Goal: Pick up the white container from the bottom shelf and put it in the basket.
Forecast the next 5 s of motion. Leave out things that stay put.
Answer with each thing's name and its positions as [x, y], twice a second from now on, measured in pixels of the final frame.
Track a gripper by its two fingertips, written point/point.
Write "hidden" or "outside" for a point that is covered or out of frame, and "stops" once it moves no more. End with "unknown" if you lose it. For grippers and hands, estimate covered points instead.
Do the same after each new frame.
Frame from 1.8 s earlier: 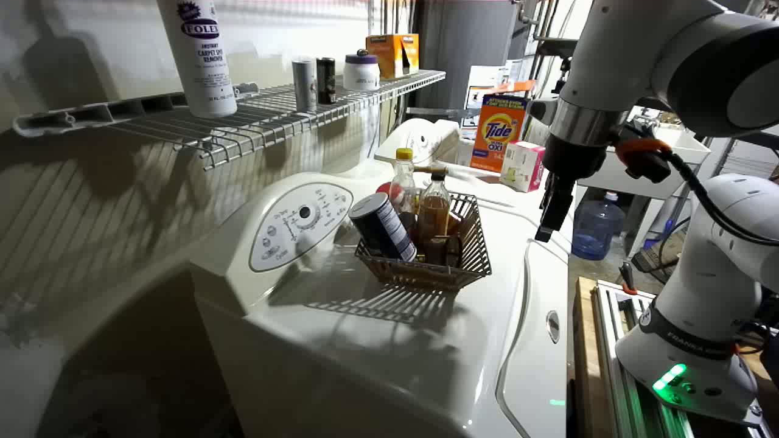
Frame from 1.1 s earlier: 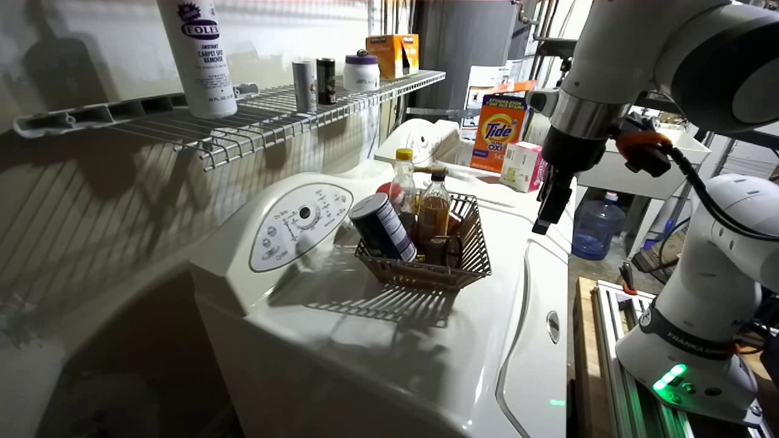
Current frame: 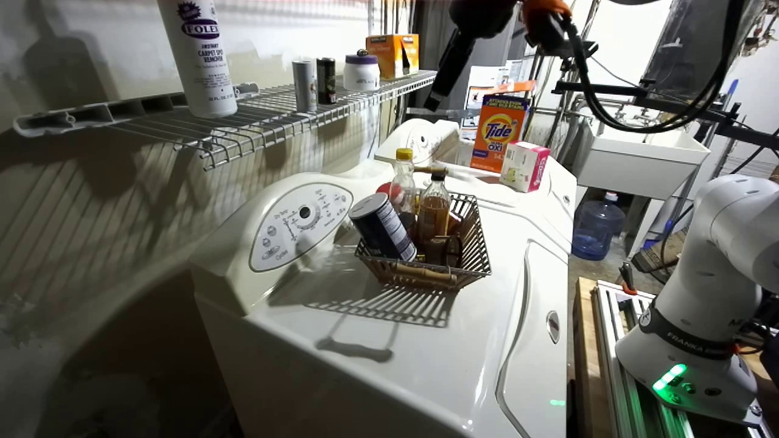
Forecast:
gripper: [442, 78]/[431, 106] [418, 71]/[404, 98] [406, 55]/[386, 77] [385, 40]/[357, 51] [352, 46]/[322, 55] [337, 44]/[305, 53] [327, 48]/[297, 58] [321, 55]/[291, 67] [321, 59]/[292, 70] [321, 59]/[293, 69] [314, 68]/[299, 73]

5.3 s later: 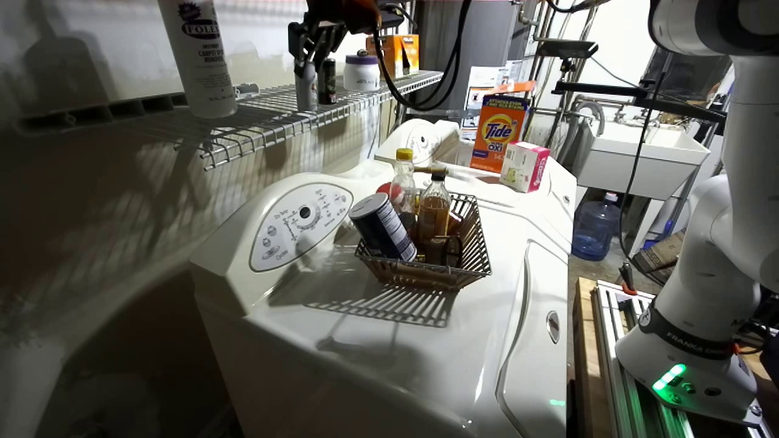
slim white can: [306, 85] [309, 75] [312, 66] [348, 89] [381, 140] [411, 184] [428, 207] [430, 214] [428, 215] [422, 221] [413, 226]
gripper: [314, 68]/[299, 72] [307, 55]/[292, 58] [319, 43]/[306, 48] [356, 66]/[345, 74] [386, 117]/[378, 126] [414, 167]/[408, 177] [434, 191]/[429, 201] [433, 195]/[426, 203] [433, 197]/[424, 205] [435, 202]/[419, 212] [437, 196]/[413, 209]

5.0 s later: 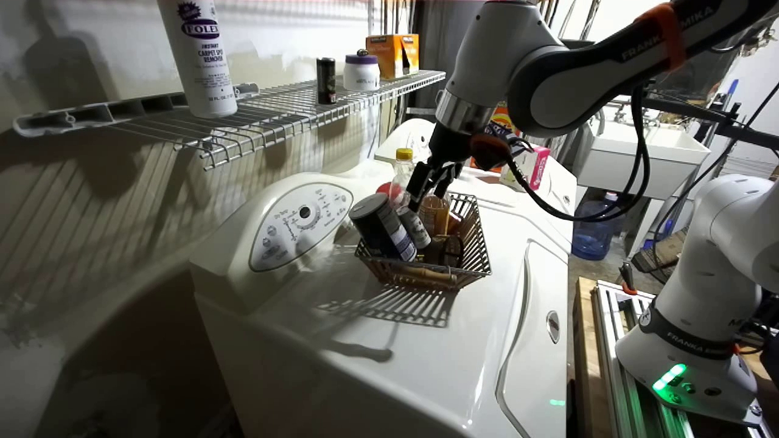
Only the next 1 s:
gripper: [437, 196]/[413, 209] [438, 170]/[419, 186] [460, 136]/[449, 157]

